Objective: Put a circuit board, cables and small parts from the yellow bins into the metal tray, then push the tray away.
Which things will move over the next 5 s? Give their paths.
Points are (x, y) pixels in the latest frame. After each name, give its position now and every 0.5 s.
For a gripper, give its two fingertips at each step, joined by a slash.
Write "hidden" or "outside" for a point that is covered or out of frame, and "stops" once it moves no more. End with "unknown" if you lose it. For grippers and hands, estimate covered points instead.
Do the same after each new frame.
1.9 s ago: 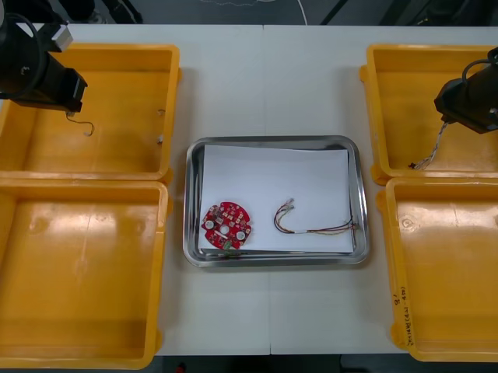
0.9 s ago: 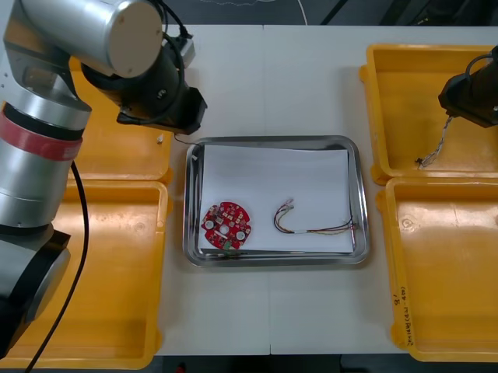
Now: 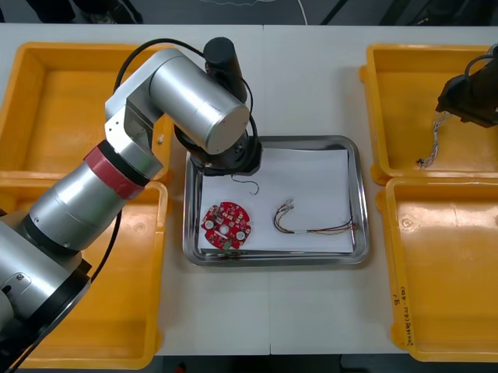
small silver motor with wire: (241, 180) (239, 184) (238, 188) stops
gray cable with black connector: (435, 136) (435, 136) (435, 136) (435, 136) (435, 136) (435, 136) (435, 136) (437, 134) (474, 130) (495, 124) (464, 118)
robot's left gripper: (240, 169)/(235, 168) (240, 179)/(235, 179) (249, 180)/(225, 178) (249, 180)/(225, 178) (240, 170)/(215, 169) (223, 149)/(197, 145) (190, 138)/(165, 133) (157, 124)/(137, 113) (142, 113)/(121, 103) (144, 92)/(129, 77) (157, 91)/(142, 78)
robot's right gripper: (439, 111)/(460, 119) (432, 116)/(455, 122) (445, 113)/(470, 117) (448, 118)/(472, 119) (434, 121)/(458, 123) (426, 139)/(449, 141) (429, 140)/(439, 141) (435, 136)/(435, 136) (466, 116)/(466, 116) outside (470, 97)/(470, 97)

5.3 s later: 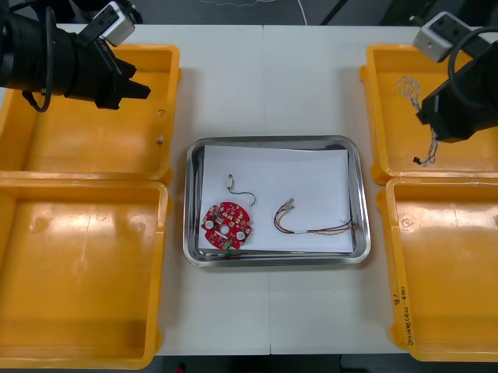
gray cable with black connector: (420, 117) (378, 138) (335, 159) hidden hidden hidden hidden hidden hidden (296, 173) (296, 173)
robot's left gripper: (152, 93)/(139, 76) (142, 90)/(129, 72) (142, 88)/(128, 72) (150, 107)/(137, 91) (150, 117)/(137, 101) (156, 118)/(142, 102) (156, 113)/(142, 97) (163, 114)/(149, 99) (169, 116)/(155, 101) (165, 110)/(164, 110) (166, 110)/(165, 110)
robot's right gripper: (422, 116)/(422, 115) (368, 166)/(369, 165) (328, 167)/(328, 167) (316, 164)/(316, 164) (303, 164)/(303, 164) (295, 169)/(295, 168) (297, 180)/(293, 158) (297, 185)/(293, 161) (304, 180)/(305, 155) (307, 143)/(320, 120) (350, 124)/(373, 112)

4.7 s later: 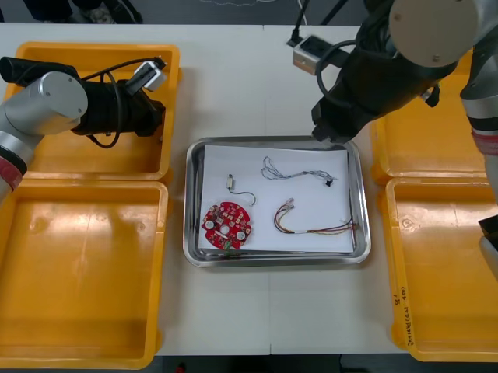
small silver motor with wire: (162, 131) (158, 126) (136, 117) (99, 118) (87, 124) stops
robot's left gripper: (165, 110)/(165, 109) (162, 110)/(162, 110) (123, 96)/(122, 96) (72, 108)/(71, 108) (74, 115)/(57, 103) (74, 116)/(57, 103) (67, 109)/(47, 99) (68, 108)/(46, 98) (84, 131)/(60, 129) (102, 136)/(79, 139) (106, 131)/(84, 135)
robot's right gripper: (318, 135)/(335, 116) (372, 122)/(396, 113) (432, 129)/(459, 126) (481, 167)/outside outside outside outside (496, 193)/outside (496, 197)/outside stops

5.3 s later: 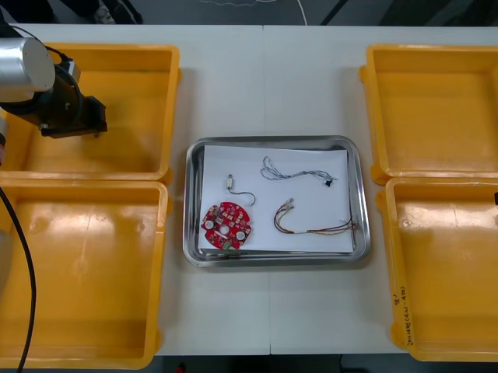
robot's left gripper: (108, 131)/(86, 135) (112, 133)/(90, 136) (104, 135)/(99, 135) (103, 140)/(98, 140) (107, 127)/(101, 127) (169, 129)/(163, 127) (227, 164)/(222, 162) (236, 175)/(230, 174) (232, 180)/(227, 179) (236, 182)/(221, 179) (241, 183)/(218, 178)

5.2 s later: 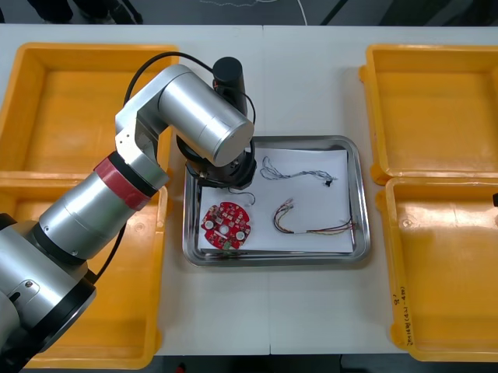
robot's left gripper: (241, 182)/(218, 177) (229, 168)/(204, 164) (208, 126)/(180, 125) (159, 93)/(130, 95) (106, 107)/(77, 111) (67, 150)/(38, 155) (47, 185)/(16, 190) (39, 195)/(7, 198) stops
robot's right gripper: (496, 201)/outside (495, 202)/outside (495, 202)/outside (492, 199)/outside (451, 201)/(478, 196) (381, 193)/(402, 180) (333, 215)/(349, 193) (288, 241)/(295, 213) (268, 262)/(272, 234) (274, 273)/(275, 245) (275, 271)/(275, 244)

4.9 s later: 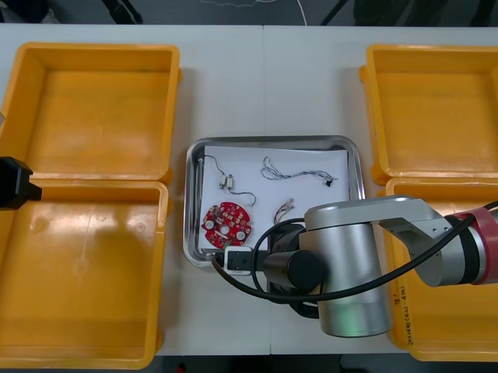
small silver motor with wire: (237, 189) (237, 189) (237, 189) (237, 190) (237, 183) (236, 175) (235, 167) (232, 153) (230, 138) (229, 121) (228, 110)
small silver motor with wire: (216, 173) (216, 173) (216, 173) (216, 174) (216, 166) (215, 158) (215, 150) (211, 137) (209, 122) (209, 105) (209, 95)
gray cable with black connector: (296, 173) (296, 173) (296, 173) (296, 174) (294, 167) (293, 161) (292, 154) (288, 138) (285, 123) (283, 107) (282, 98)
metal tray lined with white paper: (276, 201) (276, 201) (276, 201) (276, 203) (274, 195) (273, 186) (271, 178) (267, 162) (265, 145) (263, 128) (262, 117)
round red circuit board: (226, 225) (226, 225) (226, 225) (226, 227) (225, 218) (223, 210) (222, 201) (220, 186) (218, 170) (216, 152) (216, 140)
multicolored wire harness: (308, 222) (308, 222) (308, 222) (308, 224) (306, 217) (304, 209) (302, 202) (299, 185) (296, 168) (294, 151) (292, 141)
robot's right gripper: (275, 273)/(275, 246) (277, 271)/(277, 245) (279, 276)/(279, 249) (276, 266)/(276, 256) (274, 261)/(274, 254) (272, 255)/(272, 249) (268, 237)/(268, 231) (267, 219)/(267, 213) (263, 200)/(263, 194) (262, 181)/(262, 175) (261, 162)/(262, 157)

